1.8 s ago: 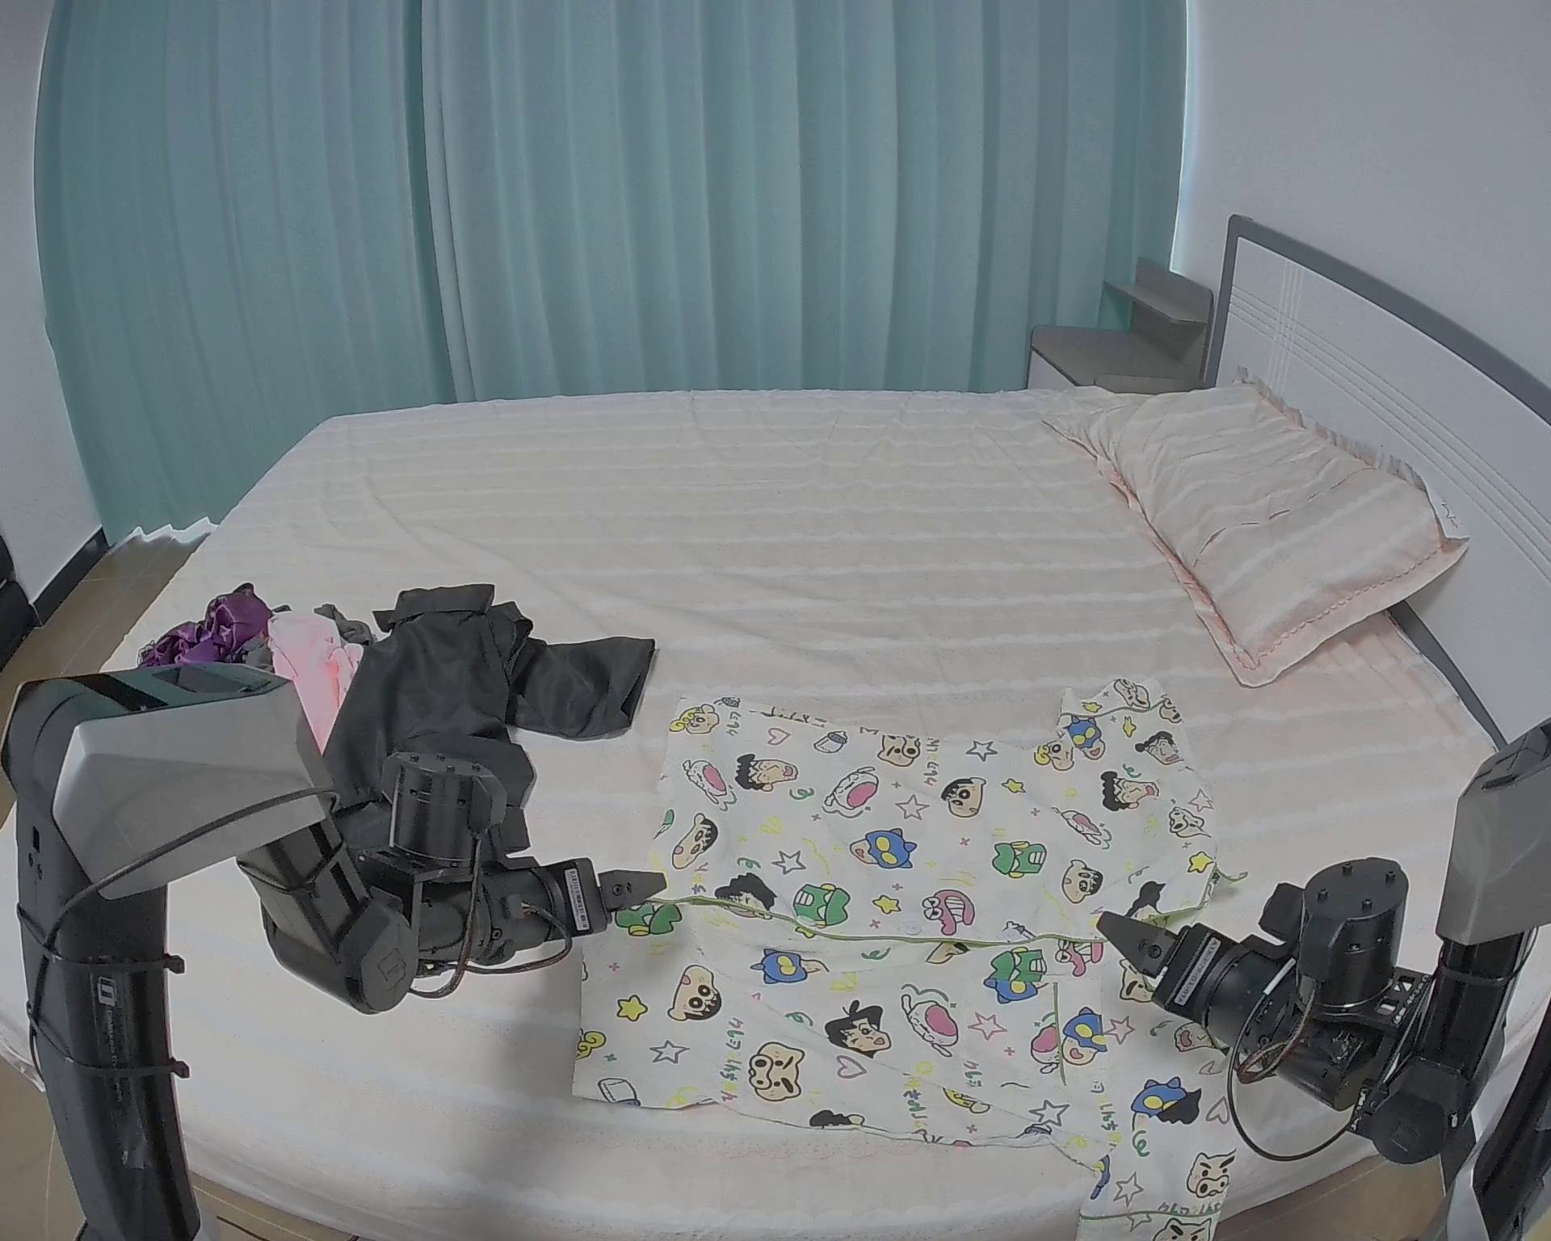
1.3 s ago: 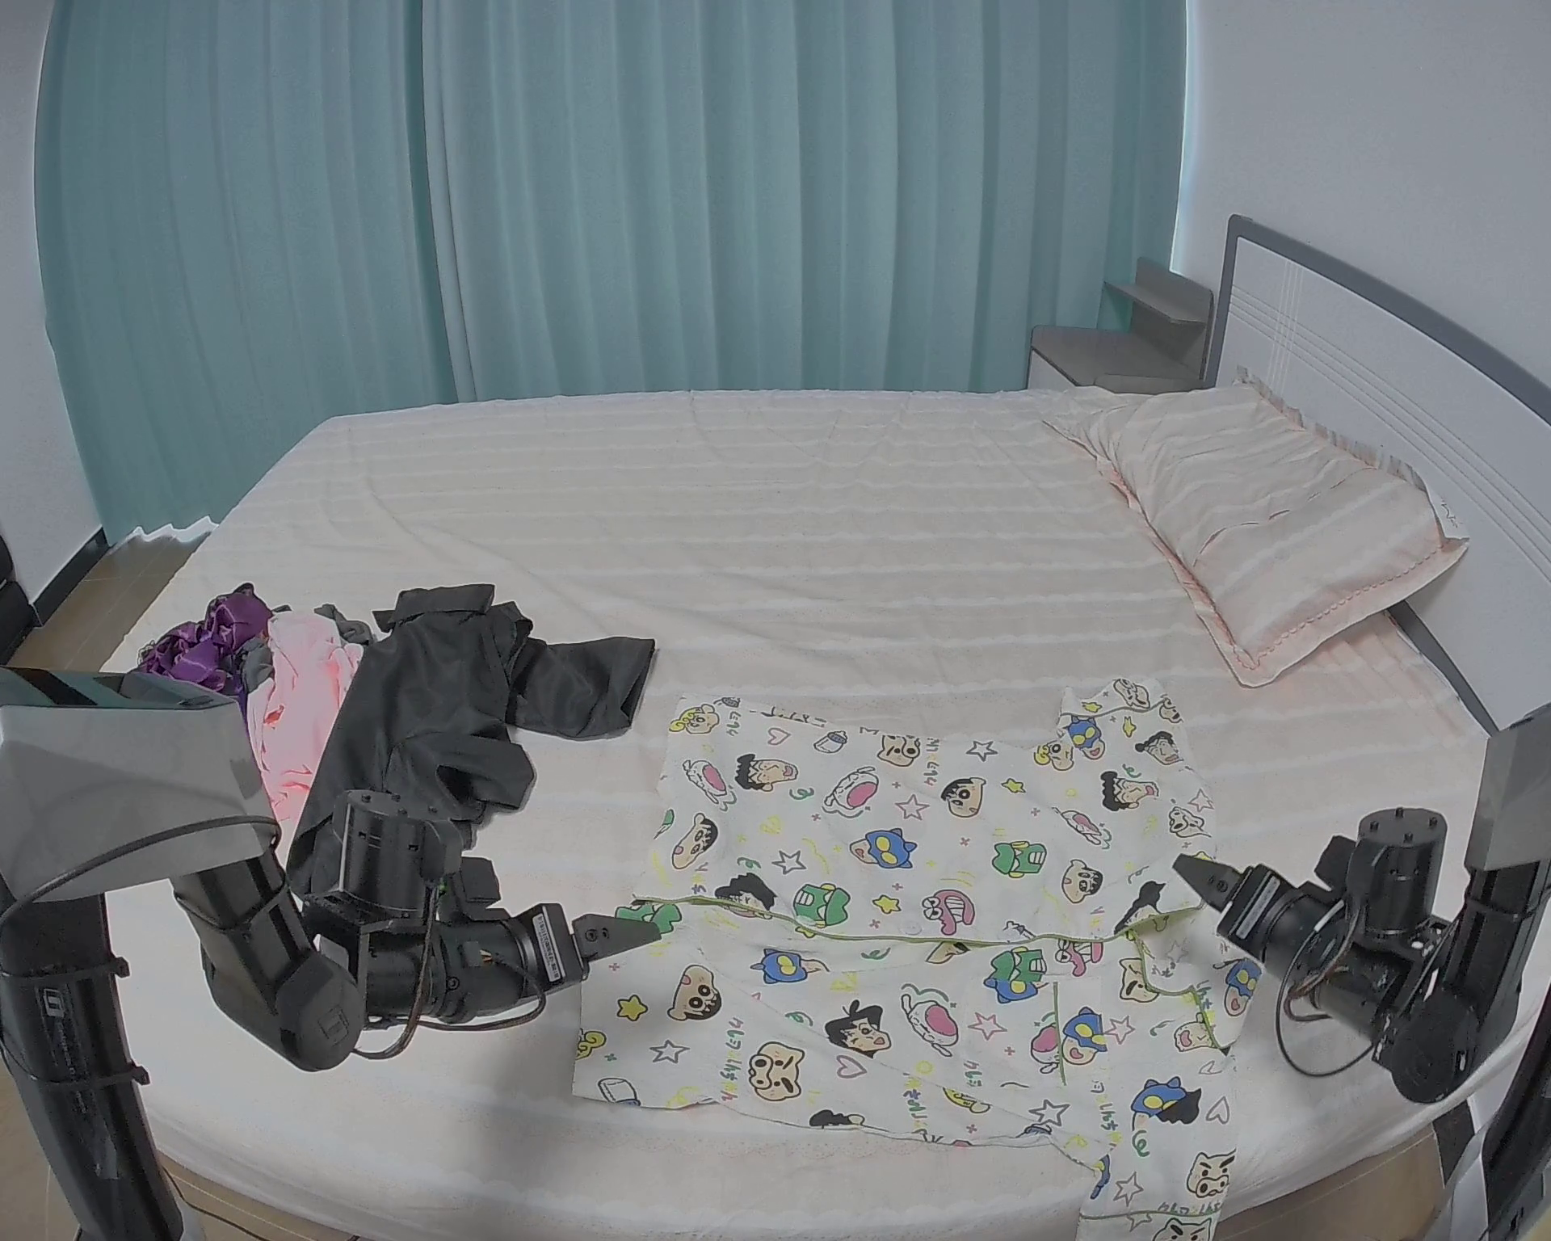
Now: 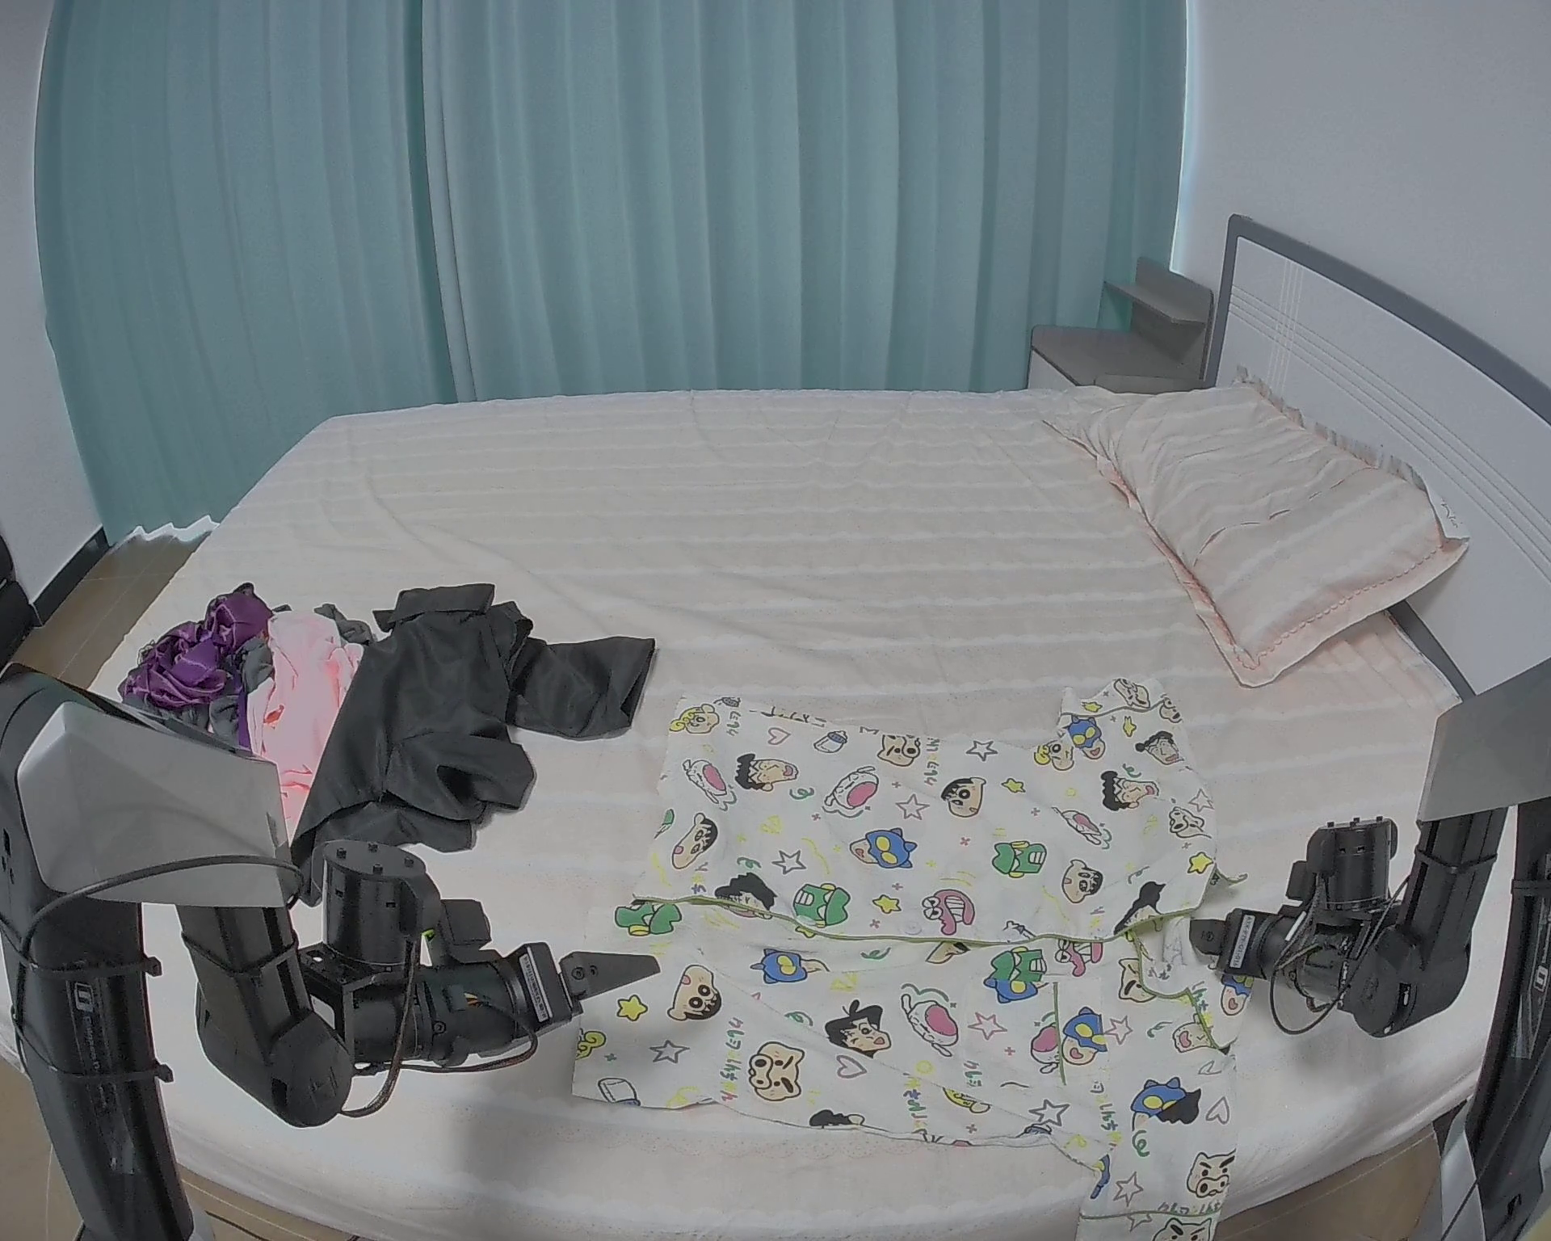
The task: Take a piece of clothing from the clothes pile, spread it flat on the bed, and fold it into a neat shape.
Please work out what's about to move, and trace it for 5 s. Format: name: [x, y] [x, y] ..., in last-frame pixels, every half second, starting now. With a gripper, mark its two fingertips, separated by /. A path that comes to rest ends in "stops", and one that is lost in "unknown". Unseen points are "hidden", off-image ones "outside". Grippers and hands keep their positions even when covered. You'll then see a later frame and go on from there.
robot's right gripper: [1192, 927]/[1275, 939] [1153, 934]/[1240, 940] [1182, 942]/[1194, 945] [1240, 900]/[1245, 902] [1246, 898]/[1290, 915] [1256, 885]/[1324, 921] [1224, 913]/[1298, 936] [1218, 932]/[1255, 942] [1253, 915]/[1258, 917] [1284, 899]/[1290, 902] [1223, 928]/[1303, 955]

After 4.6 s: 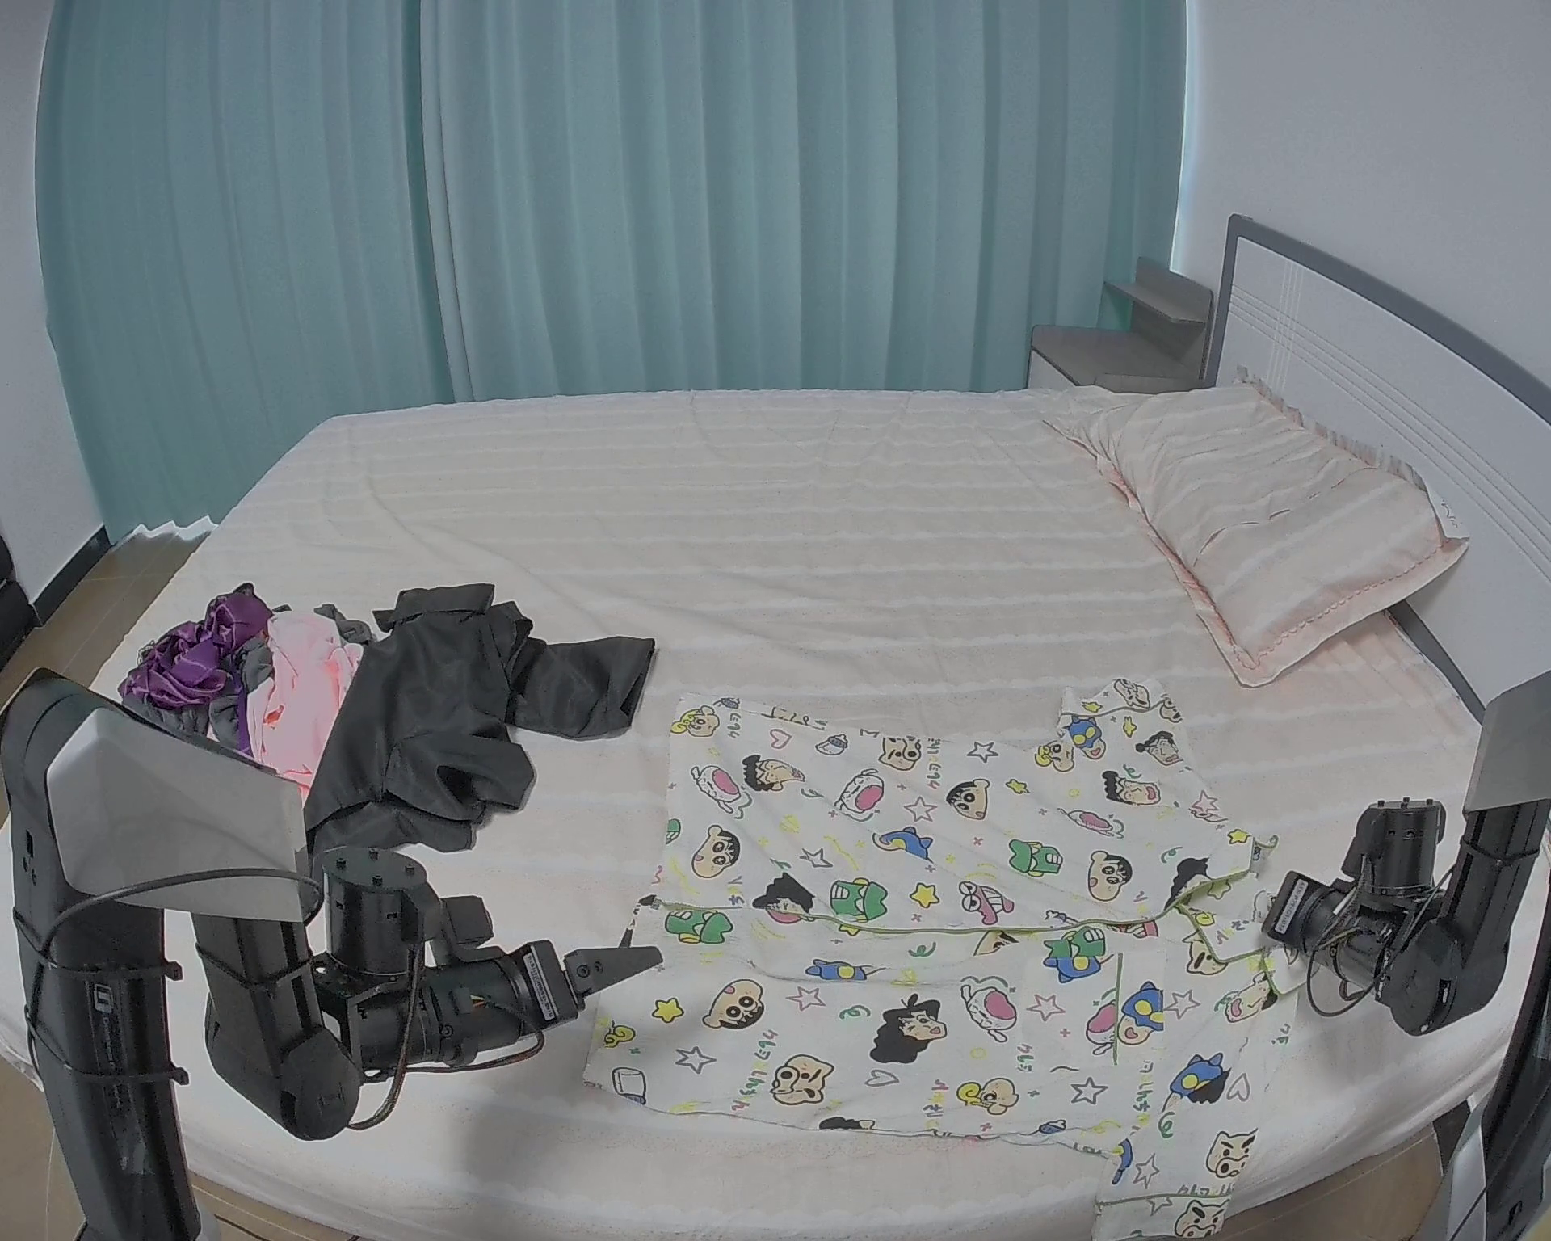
robot's right gripper: [1281, 902]/[1287, 904] [1234, 925]/[1313, 954] [1266, 898]/[1337, 938] [1230, 920]/[1305, 954] [1192, 926]/[1275, 952] [1162, 949]/[1248, 972] [1144, 959]/[1233, 978] [1165, 917]/[1255, 941] [1210, 908]/[1291, 942] [1244, 929]/[1314, 972] [1217, 954]/[1294, 987]

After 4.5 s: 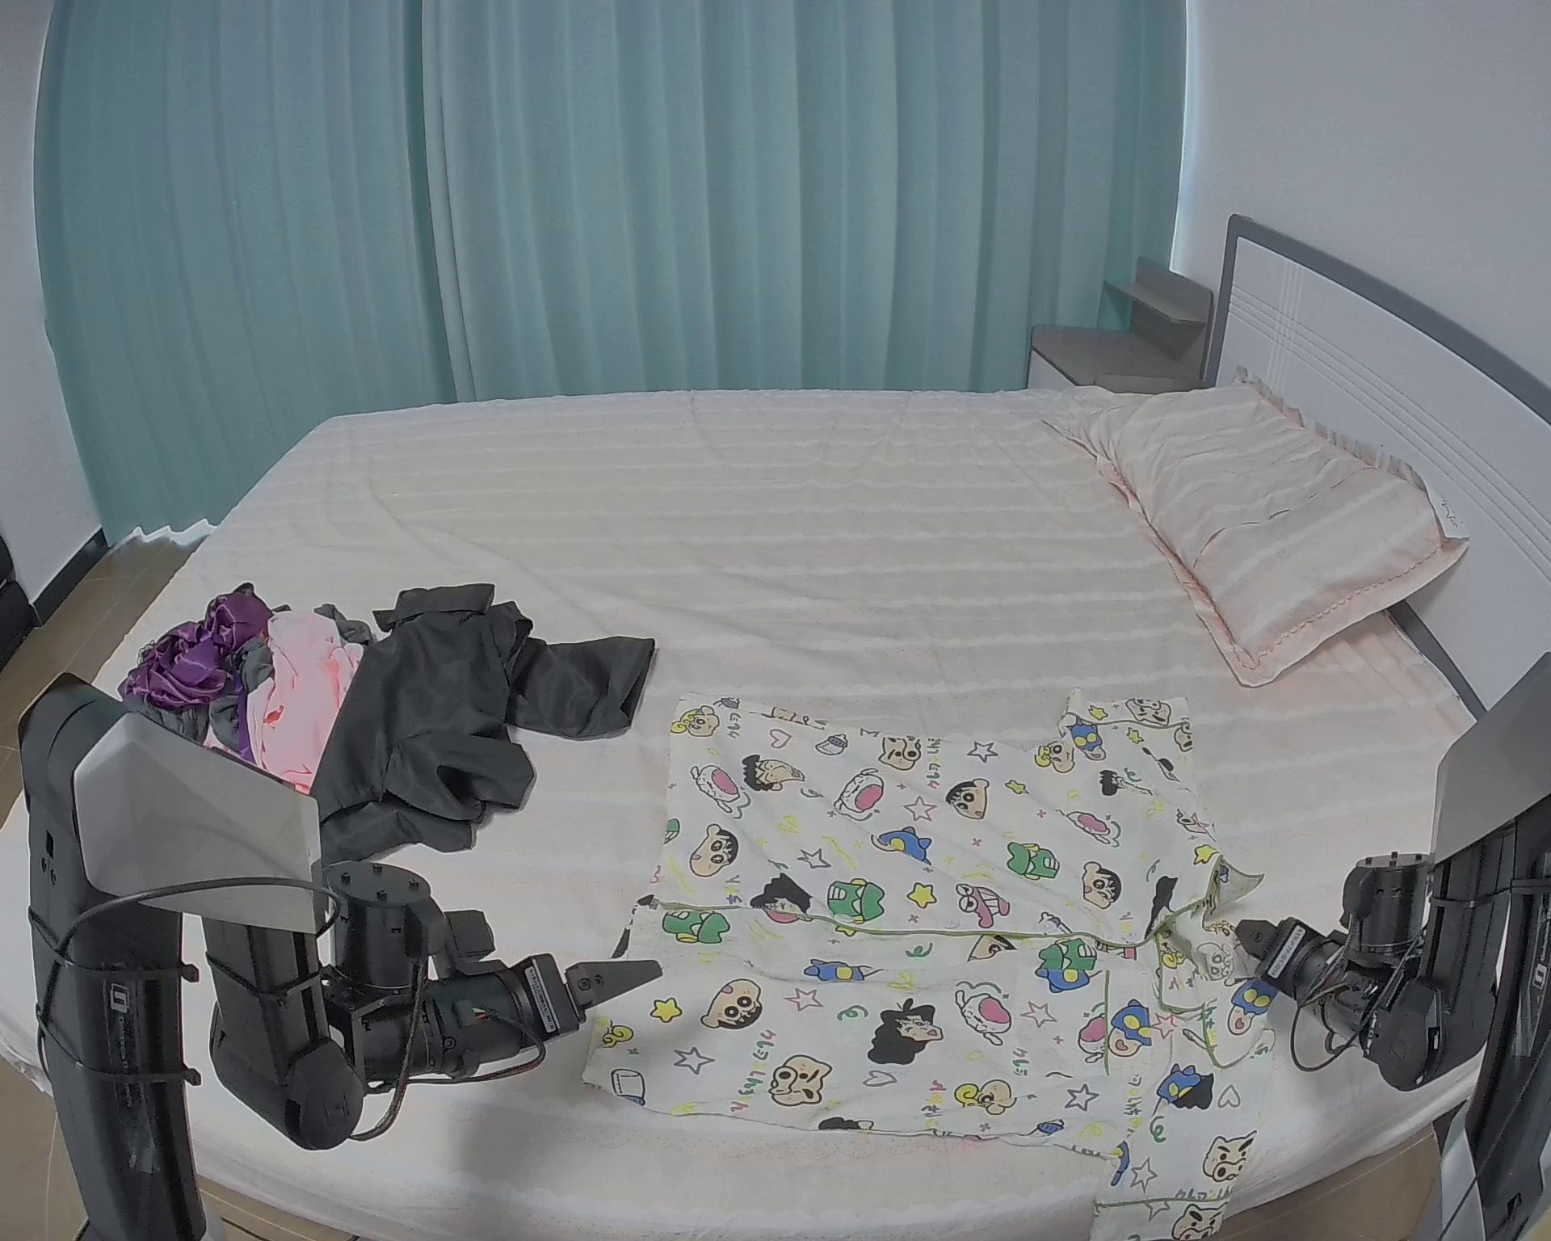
robot's right gripper: [1244, 929]/[1314, 972] [1217, 954]/[1294, 987] [1159, 965]/[1241, 996] [1142, 975]/[1225, 1006] [1192, 914]/[1267, 956] [1203, 930]/[1266, 979] [1210, 908]/[1243, 986] [1233, 957]/[1235, 960] [1268, 937]/[1269, 940] [1345, 932]/[1346, 935] [1351, 966]/[1356, 973]

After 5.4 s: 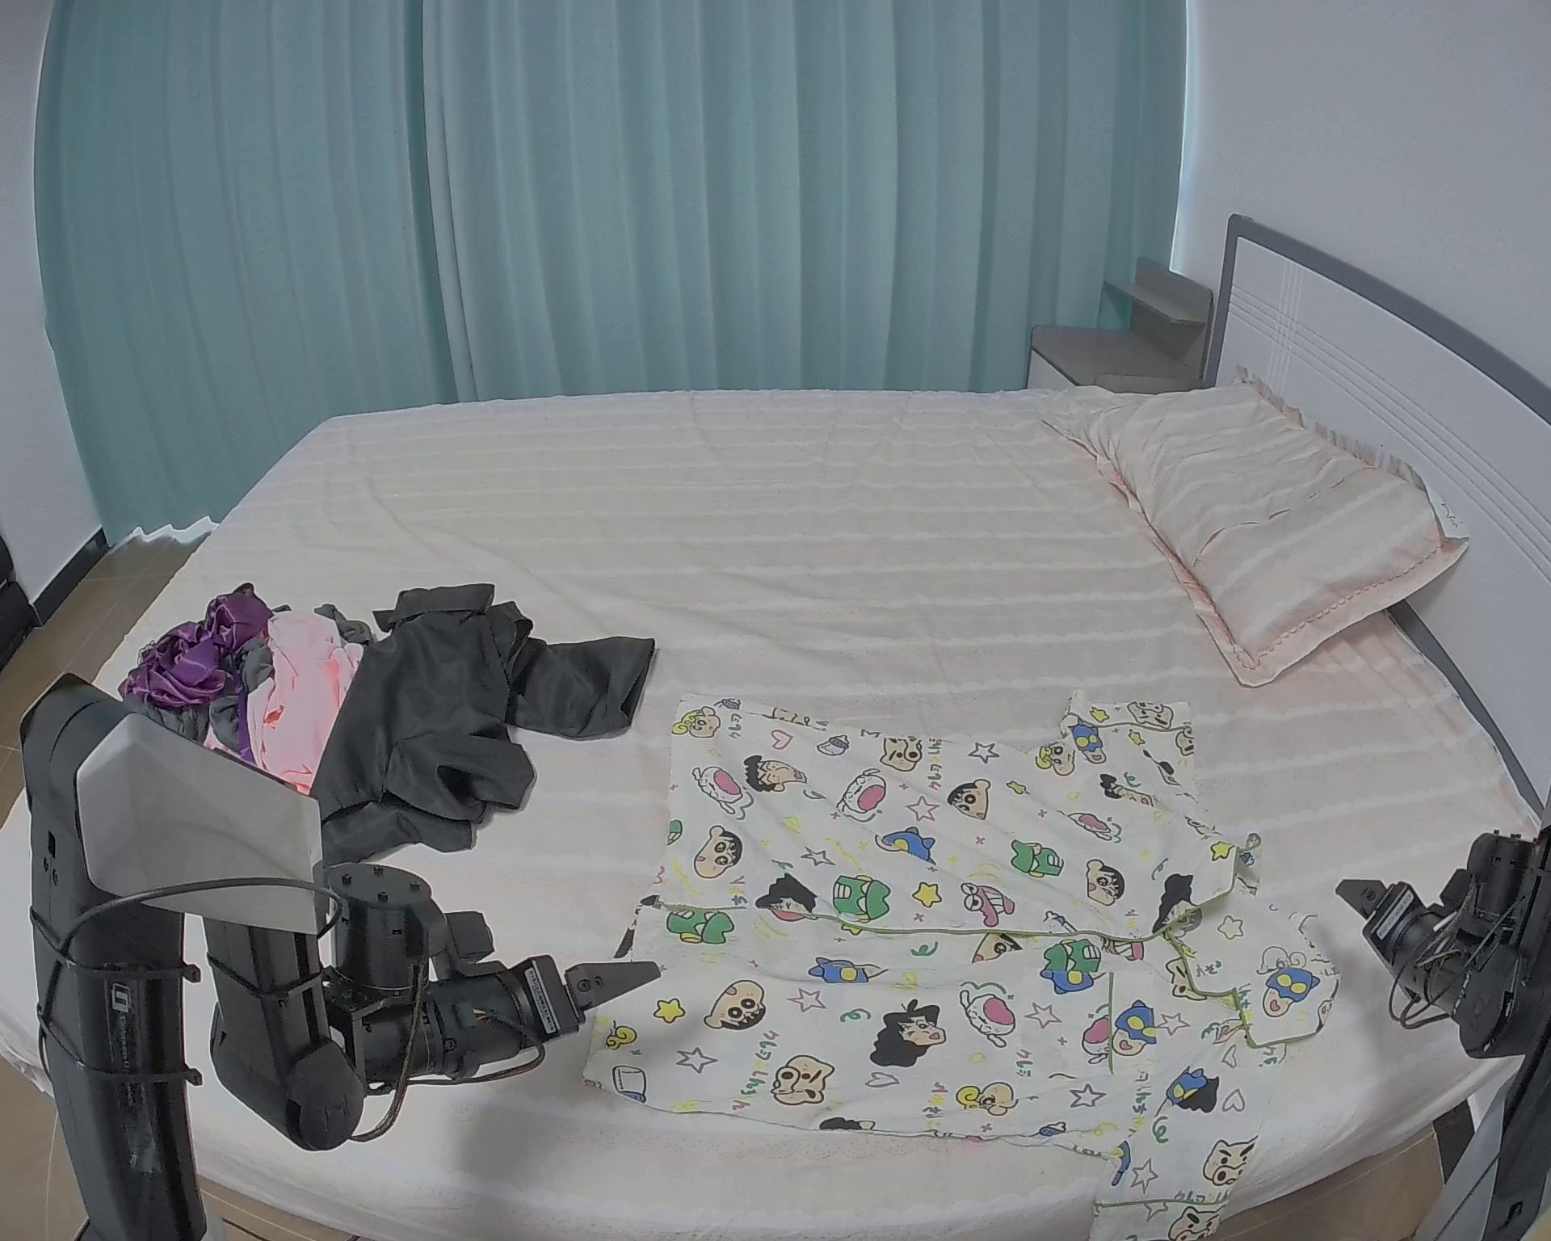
robot's right gripper: [1341, 890]/[1385, 950] [1248, 832]/[1292, 892] [1196, 840]/[1244, 895] [1195, 849]/[1197, 852] [1162, 789]/[1164, 791] [1125, 783]/[1186, 840] [1234, 797]/[1296, 852] [1290, 860]/[1353, 892] [1241, 892]/[1306, 911] [1215, 902]/[1274, 918] [1256, 879]/[1260, 880]

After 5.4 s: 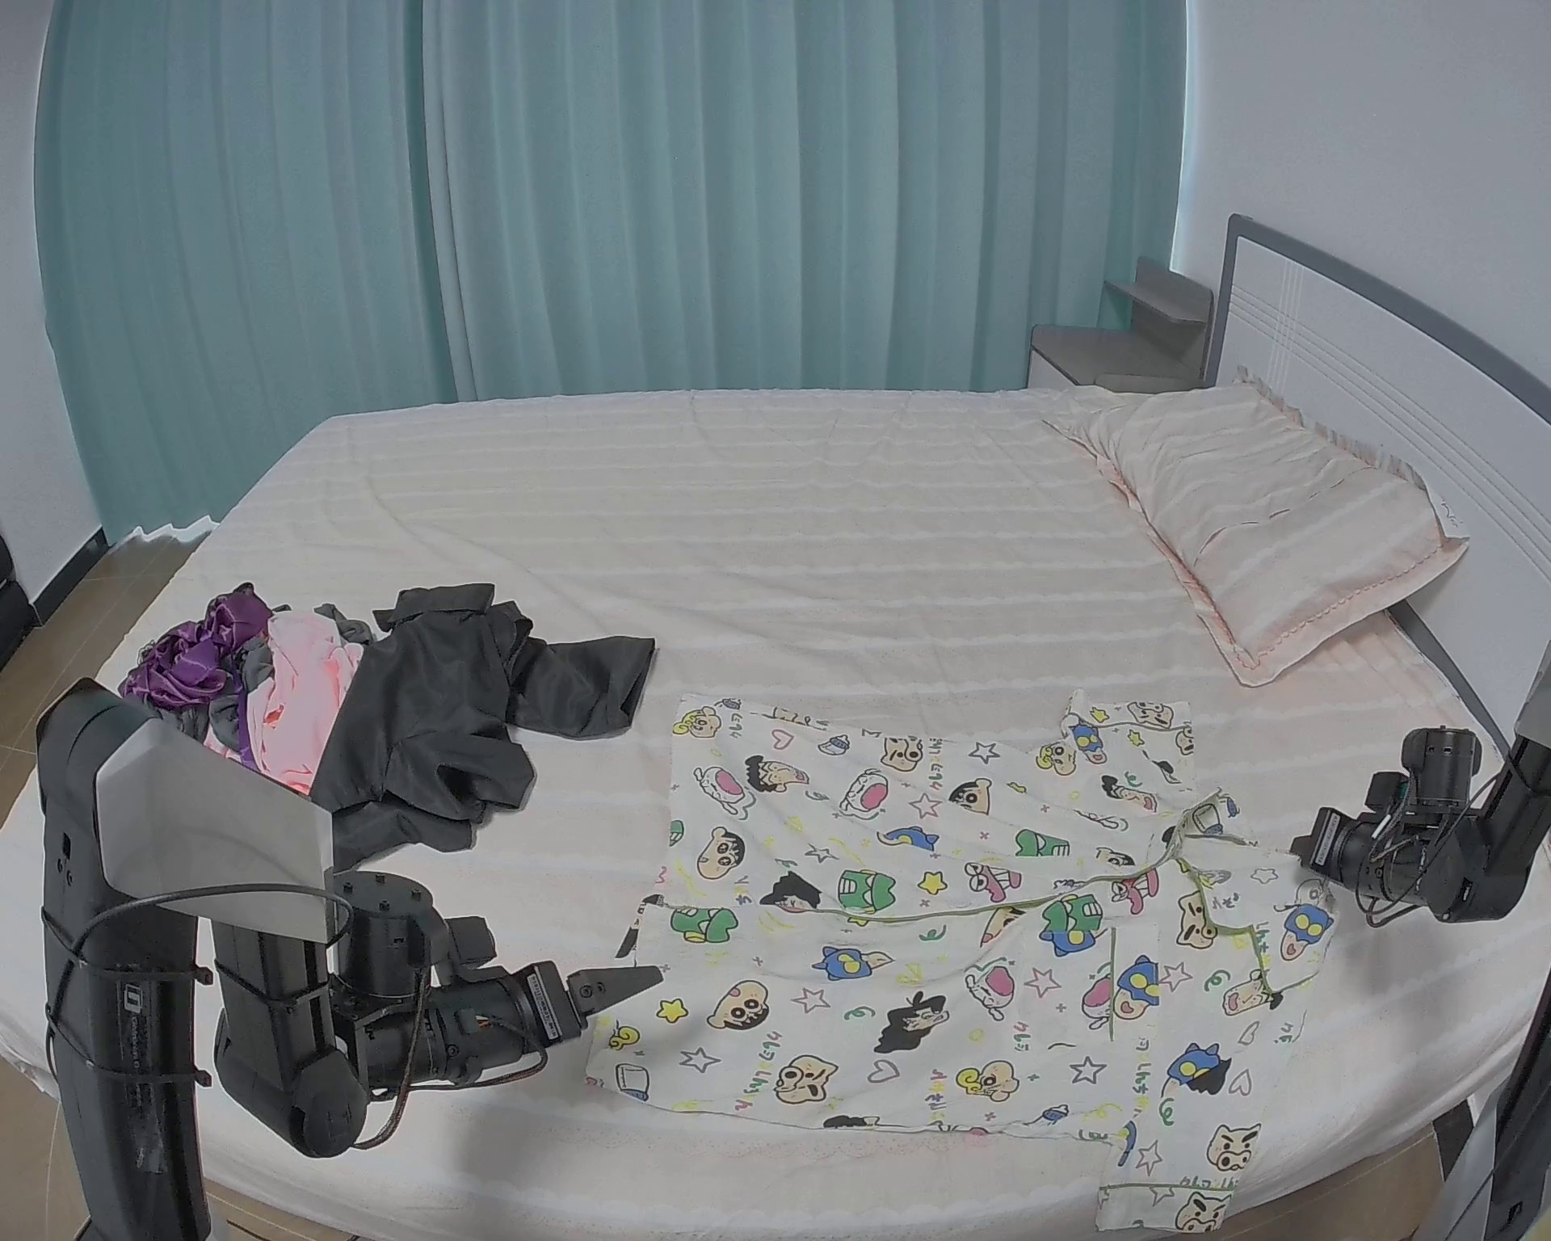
white cartoon-print pajama shirt: [972, 926] [972, 931] [969, 916] [966, 890] [967, 897] [958, 920] [940, 939] [921, 957] stops
robot's right gripper: [1297, 846]/[1301, 849] [1286, 829]/[1349, 861] [1256, 790]/[1321, 831] [1232, 746]/[1292, 799] [1219, 737]/[1280, 790] [1194, 708]/[1256, 761] [1161, 706]/[1223, 759] [1128, 704]/[1191, 755] [1097, 735]/[1161, 781] [1140, 739]/[1143, 740] [1162, 658]/[1165, 660]

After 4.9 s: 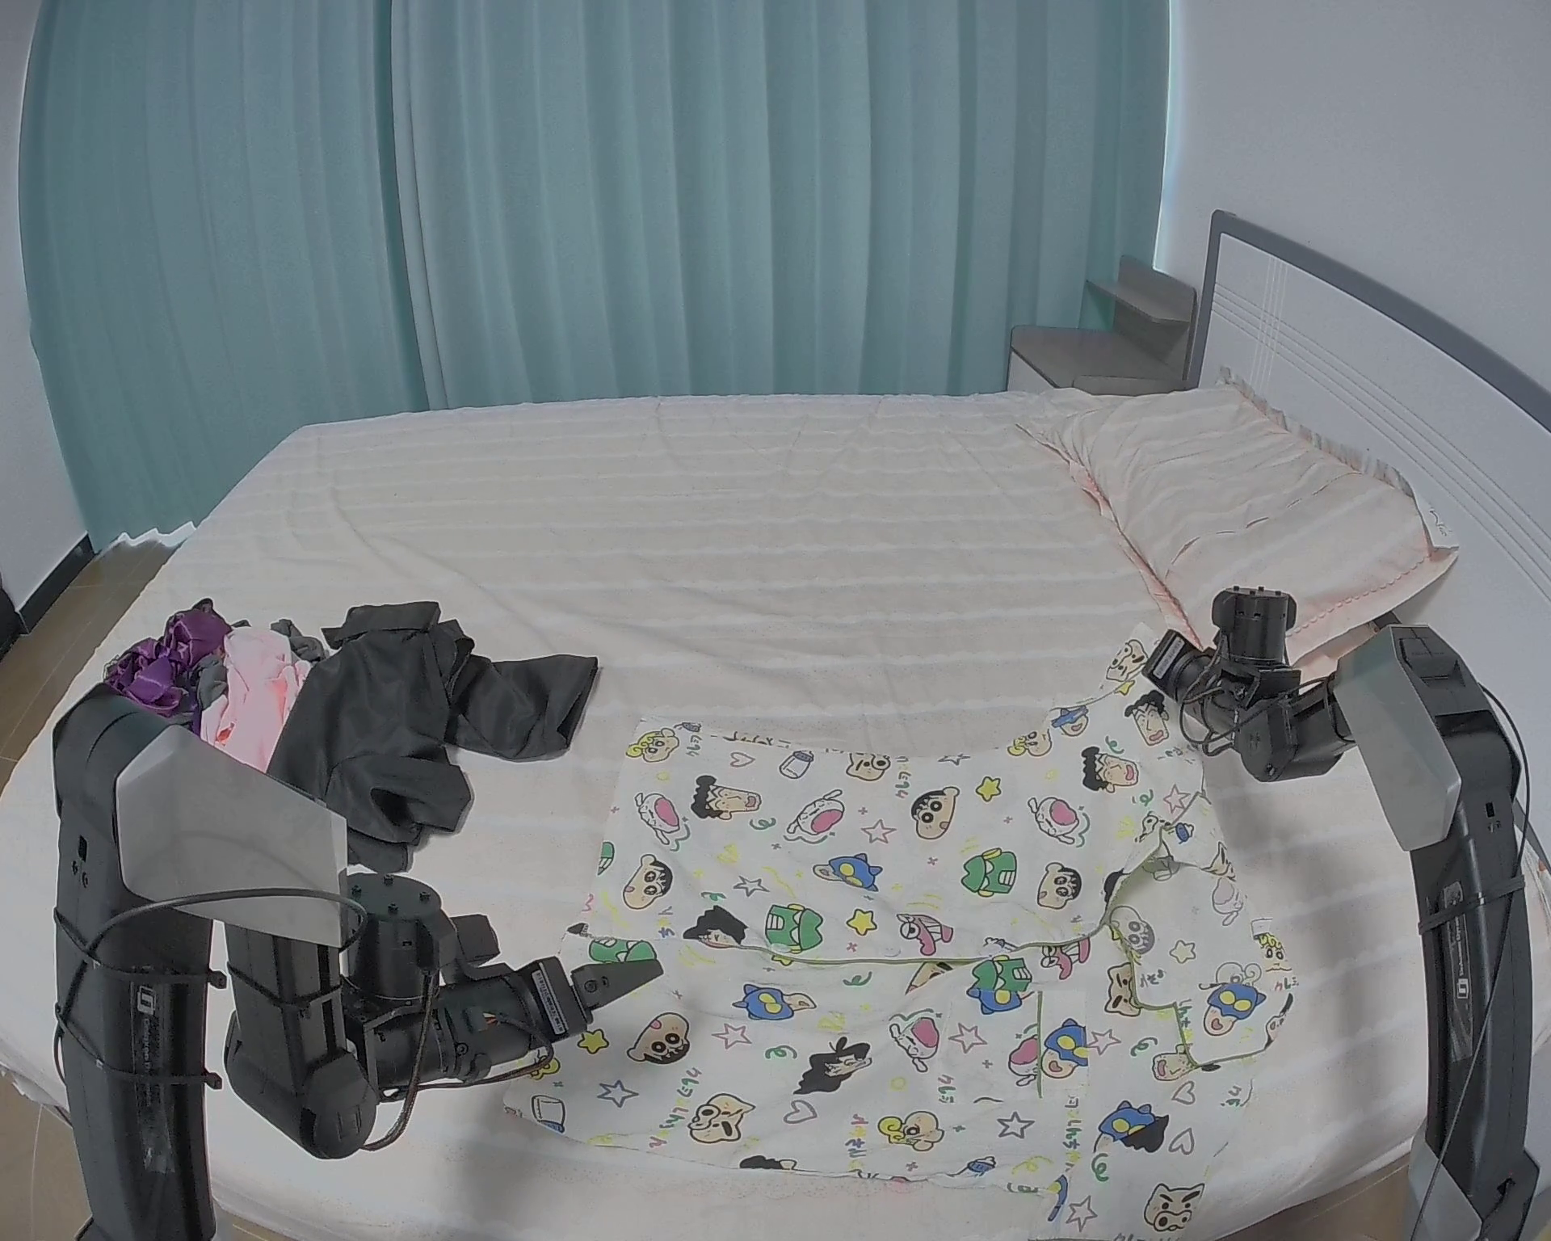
white cartoon-print pajama shirt: [921, 960] [920, 958] [919, 962] [919, 962] [919, 962] [919, 962] [920, 962] [925, 960] [926, 960] [922, 926] [917, 884]
robot's left gripper: [580, 999]/[656, 966] [580, 999]/[656, 966] [581, 1000]/[656, 966] [580, 1001]/[656, 967] [580, 1001]/[655, 967] [580, 1000]/[655, 966] [580, 1000]/[656, 966] [580, 1000]/[655, 966] [579, 1002]/[654, 968] [556, 1020]/[633, 988] [536, 1030]/[627, 997]
robot's right gripper: [1161, 665]/[1164, 667] [1169, 648]/[1174, 653] [1193, 641]/[1251, 693] [1255, 738]/[1313, 789] [1271, 849]/[1325, 891] [1226, 882]/[1283, 910] [1244, 896]/[1252, 900] [1272, 875]/[1275, 877] [1261, 844]/[1316, 877] [1294, 839]/[1348, 885] [1278, 863]/[1332, 913]

